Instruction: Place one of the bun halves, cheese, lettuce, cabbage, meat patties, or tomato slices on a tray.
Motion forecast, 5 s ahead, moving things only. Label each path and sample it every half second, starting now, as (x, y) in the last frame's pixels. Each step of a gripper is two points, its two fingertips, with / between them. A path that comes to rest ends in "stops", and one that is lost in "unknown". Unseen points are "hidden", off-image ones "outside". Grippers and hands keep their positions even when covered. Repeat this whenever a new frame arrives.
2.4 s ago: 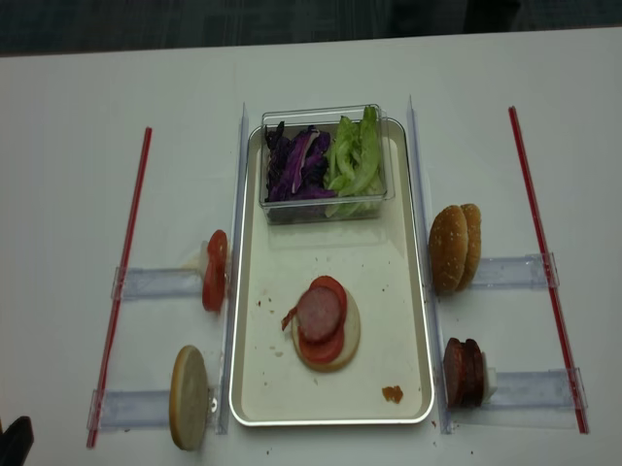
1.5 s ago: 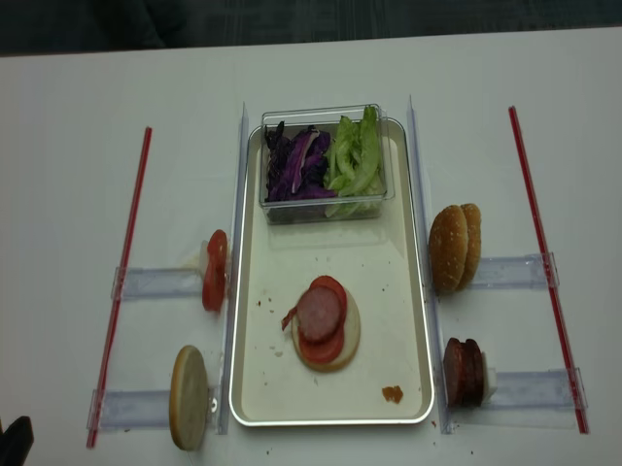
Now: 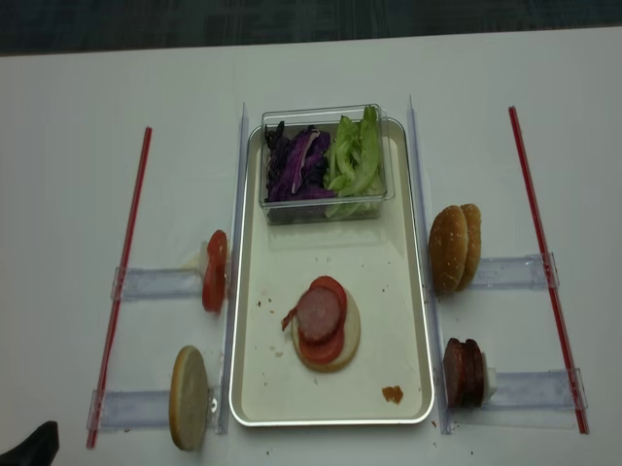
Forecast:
black robot gripper: (2, 454)/(53, 422) (22, 400)/(80, 397) (43, 298)/(116, 290) (81, 191)/(145, 182) (117, 132)/(172, 124) (132, 127)/(184, 122) (196, 118)/(244, 119) (265, 125)/(310, 132) (270, 141)/(312, 148) (276, 158)/(313, 164) (279, 165)/(314, 170)

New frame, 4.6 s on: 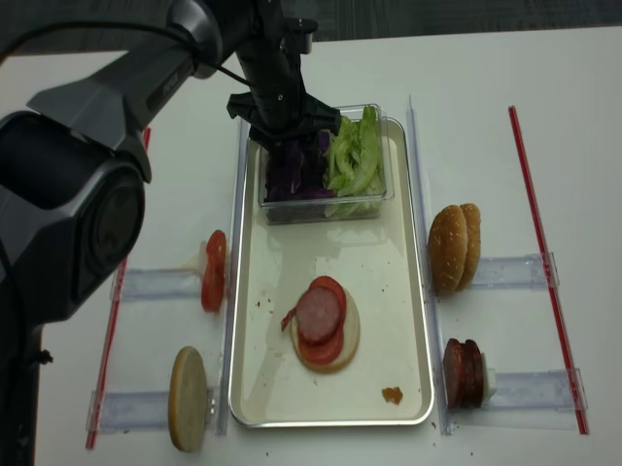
purple cabbage strip: (301, 160) (300, 160) (297, 159) (294, 158) (292, 150) (290, 141) (288, 120) (288, 126) (295, 192) (302, 258) (310, 307)
black robot gripper: (277, 162)/(314, 168) (280, 165)/(312, 169) (285, 165)/(305, 169) (289, 165)/(298, 168) (287, 154)/(295, 157) (286, 146)/(295, 148) (286, 125)/(295, 127) (288, 133)/(296, 136) (294, 201)/(303, 204) (301, 269)/(310, 272) (309, 320)/(318, 324)

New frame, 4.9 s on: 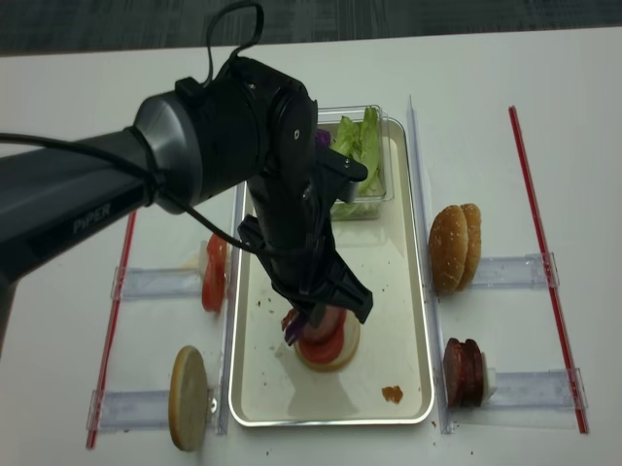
purple cabbage strip: (307, 308) (317, 304) (320, 297) (319, 304) (319, 306) (319, 309) (319, 308) stops
black robot gripper: (306, 320)/(315, 324) (317, 318)/(326, 322) (321, 310)/(329, 314) (320, 316)/(329, 319) (315, 315)/(332, 323) (303, 308)/(340, 326) (301, 301)/(341, 322) (300, 276)/(345, 303) (302, 252)/(348, 283) (270, 227)/(317, 252) (206, 185)/(255, 198)

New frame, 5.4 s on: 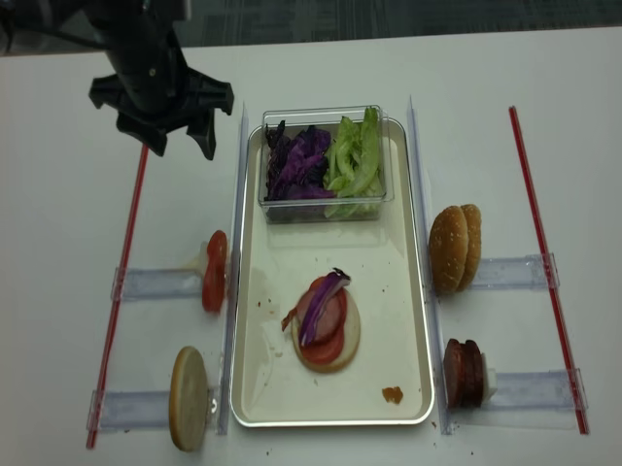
black robot gripper: (160, 155)/(211, 159) (117, 148)/(167, 146) (96, 152)/(150, 151) (57, 237)/(118, 234) (28, 343)/(86, 333) (4, 428)/(60, 411) (2, 432)/(58, 401) (0, 440)/(56, 399) (2, 451)/(55, 408) (3, 462)/(54, 417) (3, 464)/(53, 420)

